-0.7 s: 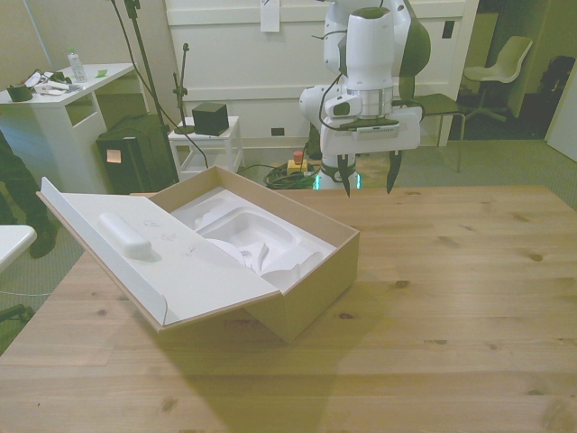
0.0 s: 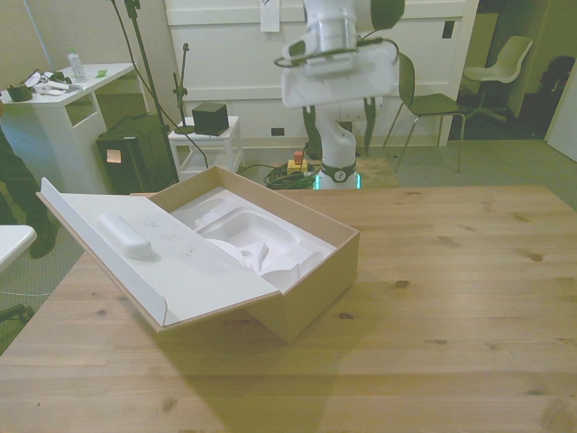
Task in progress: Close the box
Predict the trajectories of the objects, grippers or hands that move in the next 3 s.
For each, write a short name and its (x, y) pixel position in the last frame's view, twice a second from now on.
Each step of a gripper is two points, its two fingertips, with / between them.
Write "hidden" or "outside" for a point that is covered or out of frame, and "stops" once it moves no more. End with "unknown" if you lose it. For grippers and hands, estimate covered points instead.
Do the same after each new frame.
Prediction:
robot gripper: (316, 155)/(367, 152) (204, 131)/(245, 126) (93, 119)/(121, 120) (24, 148)/(42, 156) (0, 197)/(12, 208) (24, 238)/(38, 248) (60, 259)/(81, 267)

